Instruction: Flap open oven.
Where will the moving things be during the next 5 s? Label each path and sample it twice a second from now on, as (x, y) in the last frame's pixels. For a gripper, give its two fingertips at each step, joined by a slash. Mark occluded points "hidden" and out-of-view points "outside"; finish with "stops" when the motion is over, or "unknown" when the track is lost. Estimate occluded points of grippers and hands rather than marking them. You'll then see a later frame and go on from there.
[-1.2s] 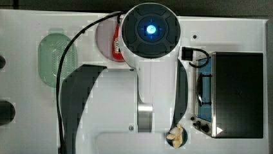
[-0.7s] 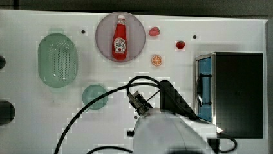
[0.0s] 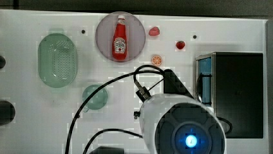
blue oven door with black handle: (204, 89) (204, 89) (204, 89) (204, 89) (204, 89) (204, 89) (202, 89) (196, 89) (190, 89) (186, 89) (183, 88)
gripper: (155, 112)/(149, 104) (166, 113)/(159, 105) (198, 104)/(190, 99) (222, 101)/(214, 98) (220, 96)/(212, 95) (212, 96)/(205, 95) (212, 95)/(205, 94) (202, 91)/(195, 91) (184, 88)/(178, 89) (171, 88)/(165, 89) (163, 90)/(158, 90)

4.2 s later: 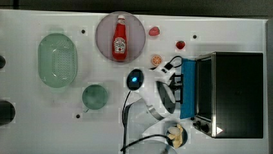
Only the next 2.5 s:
blue oven door with black handle: (187, 89) (184, 89) (182, 88) stops
gripper: (178, 87)/(172, 88) (164, 93)/(159, 93) (157, 90)/(152, 89) (150, 79)/(145, 75) (148, 86)/(142, 79) (155, 98)/(150, 90)

